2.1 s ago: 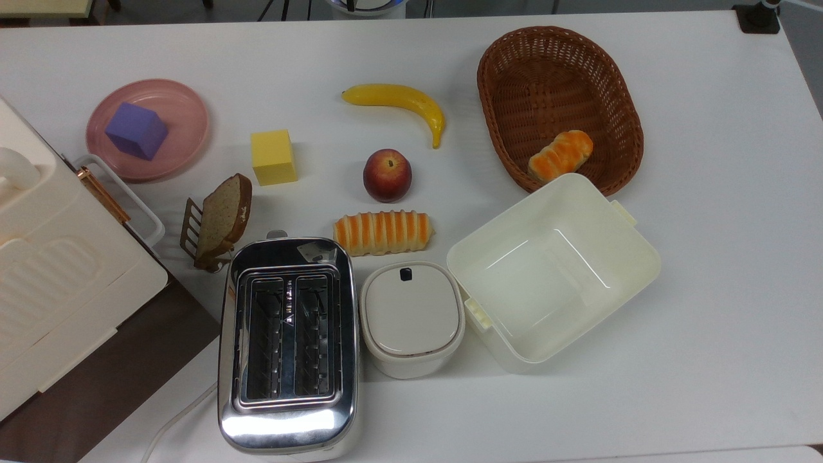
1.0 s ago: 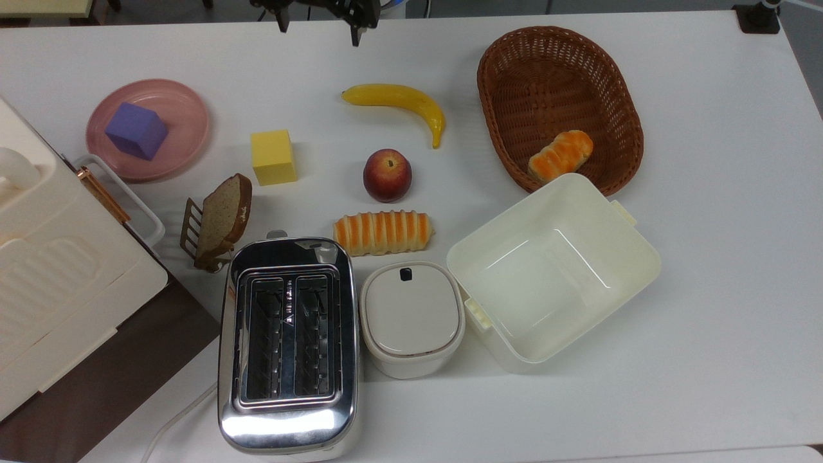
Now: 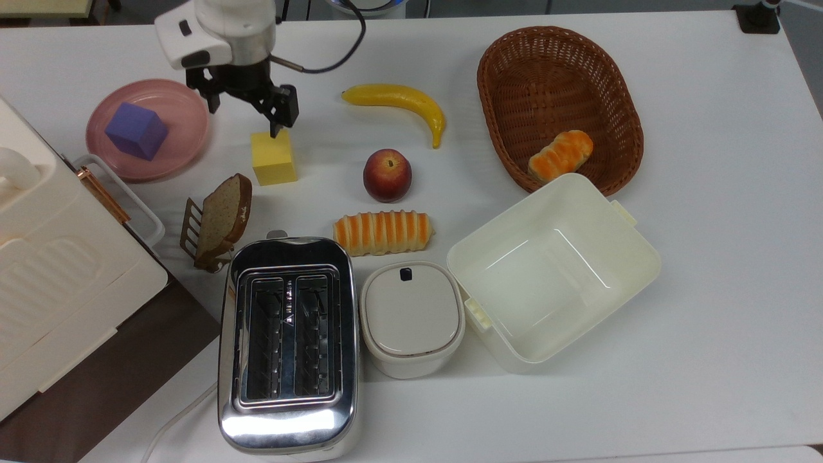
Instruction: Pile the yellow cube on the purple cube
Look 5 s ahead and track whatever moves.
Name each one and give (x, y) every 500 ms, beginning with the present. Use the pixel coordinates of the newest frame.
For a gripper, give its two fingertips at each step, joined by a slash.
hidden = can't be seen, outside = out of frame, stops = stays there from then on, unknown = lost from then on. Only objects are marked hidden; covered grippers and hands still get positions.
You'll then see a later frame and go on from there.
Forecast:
yellow cube: (273, 157) (273, 157) (273, 157) (273, 157) (273, 157) (273, 157) (273, 157) (275, 157) (276, 161) (266, 162) (216, 124)
gripper: (218, 111)/(273, 132) (224, 119)/(281, 136) (231, 122)/(288, 127) (232, 127)/(289, 126) (241, 138)/(298, 138) (245, 143)/(301, 142) (240, 149)/(296, 149) (252, 156)/(303, 155) (262, 164)/(295, 163) (253, 166)/(287, 168) (210, 129)/(246, 134)

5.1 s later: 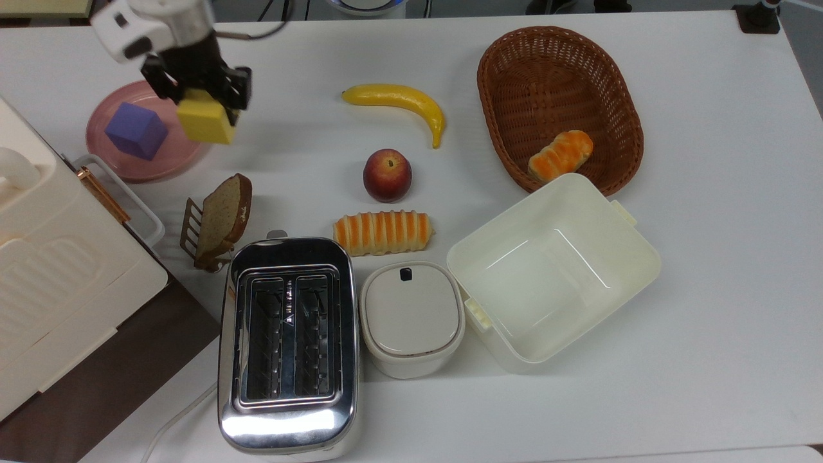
yellow cube: (206, 116) (156, 80) (129, 72) (119, 78) (121, 91) (117, 94) (119, 95) (123, 102) stops
gripper: (197, 118)/(233, 123) (146, 81)/(181, 89) (120, 68)/(152, 78) (108, 77)/(139, 90) (113, 89)/(144, 104) (109, 90)/(139, 105) (111, 92)/(140, 106) (109, 91)/(143, 108) (104, 87)/(147, 108) (98, 80)/(147, 104) (113, 4)/(176, 23)

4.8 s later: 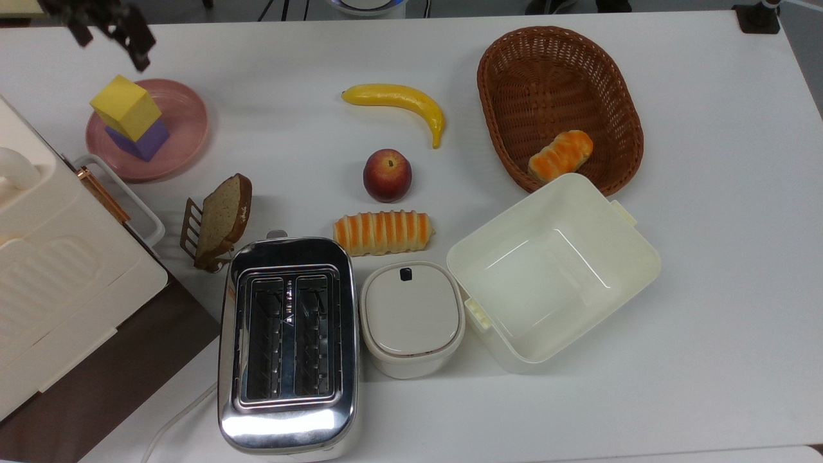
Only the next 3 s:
gripper: (89, 42)/(143, 66) (209, 2)/(281, 16) (313, 26)/(385, 40) (278, 24)/(348, 44) (265, 23)/(335, 44) (264, 26)/(335, 46) (261, 30)/(334, 43)

